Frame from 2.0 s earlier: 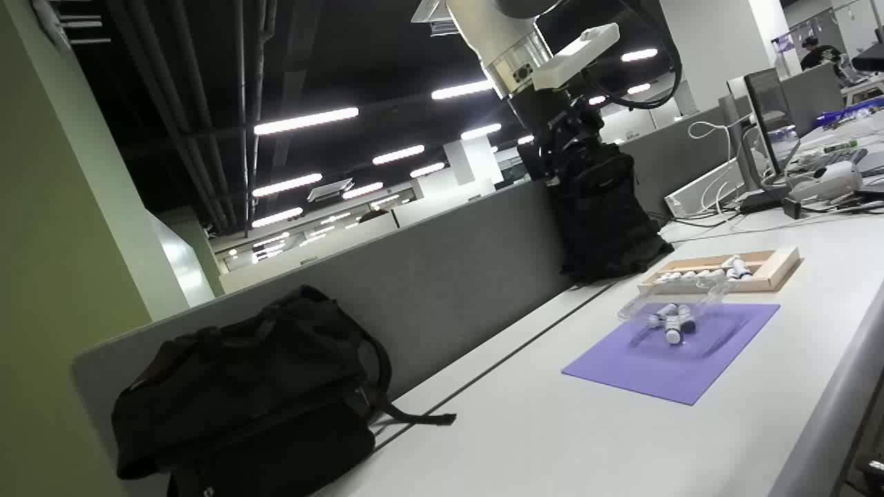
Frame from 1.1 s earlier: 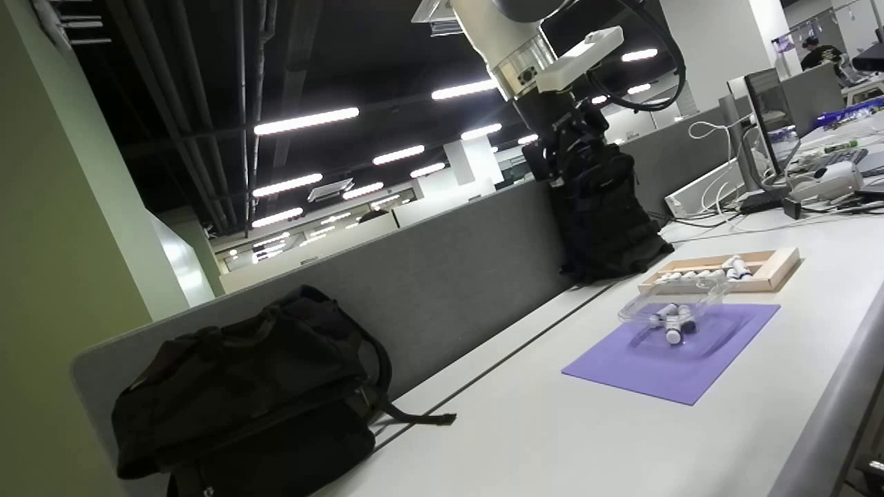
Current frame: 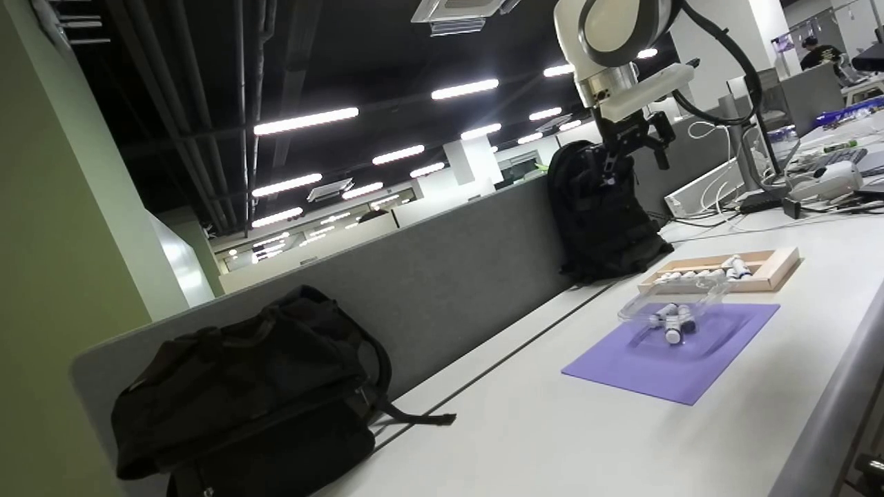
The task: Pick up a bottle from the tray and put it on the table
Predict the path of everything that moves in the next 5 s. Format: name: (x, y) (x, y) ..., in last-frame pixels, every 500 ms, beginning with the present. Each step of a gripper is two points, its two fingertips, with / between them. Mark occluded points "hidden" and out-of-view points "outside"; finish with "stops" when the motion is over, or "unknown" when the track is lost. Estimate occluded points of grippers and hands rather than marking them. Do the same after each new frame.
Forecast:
gripper: (661, 169)/(620, 192) (660, 170)/(619, 191) (702, 194)/(654, 207) (749, 215)/(697, 218) (751, 206)/(700, 206) (752, 209)/(701, 209) (733, 216)/(684, 217) (764, 225)/(716, 230) (766, 228)/(718, 234) (763, 241)/(714, 245) (759, 248)/(711, 251)

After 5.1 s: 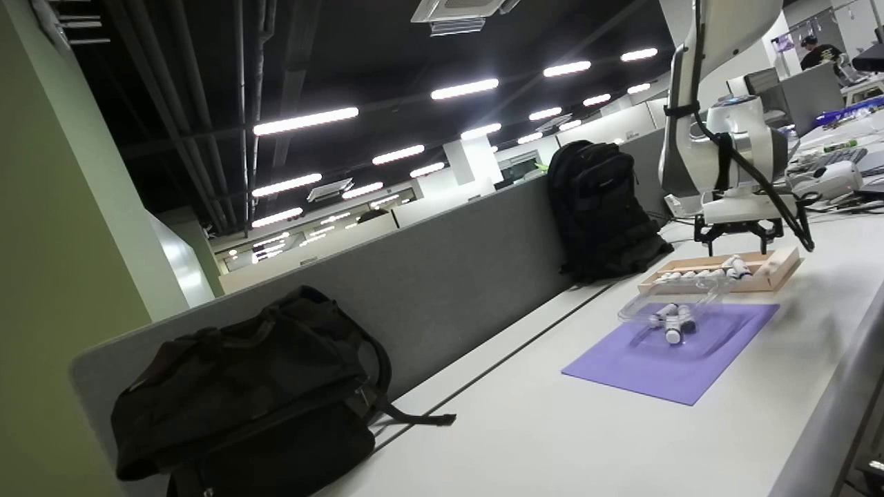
small white-capped bottle: (739, 266) (739, 266) (739, 265) (736, 255) (731, 246) (713, 240) (700, 235) (694, 237) (653, 239) (624, 252) (615, 273)
gripper: (762, 250)/(714, 253) (755, 261)/(722, 261) (746, 262)/(732, 262) (751, 258)/(737, 258) (739, 236)/(726, 235) (718, 229)/(705, 228) (710, 228)/(697, 227) (710, 230)/(698, 230) (664, 235)/(653, 234) (614, 243)/(605, 241) (601, 266)/(592, 264)

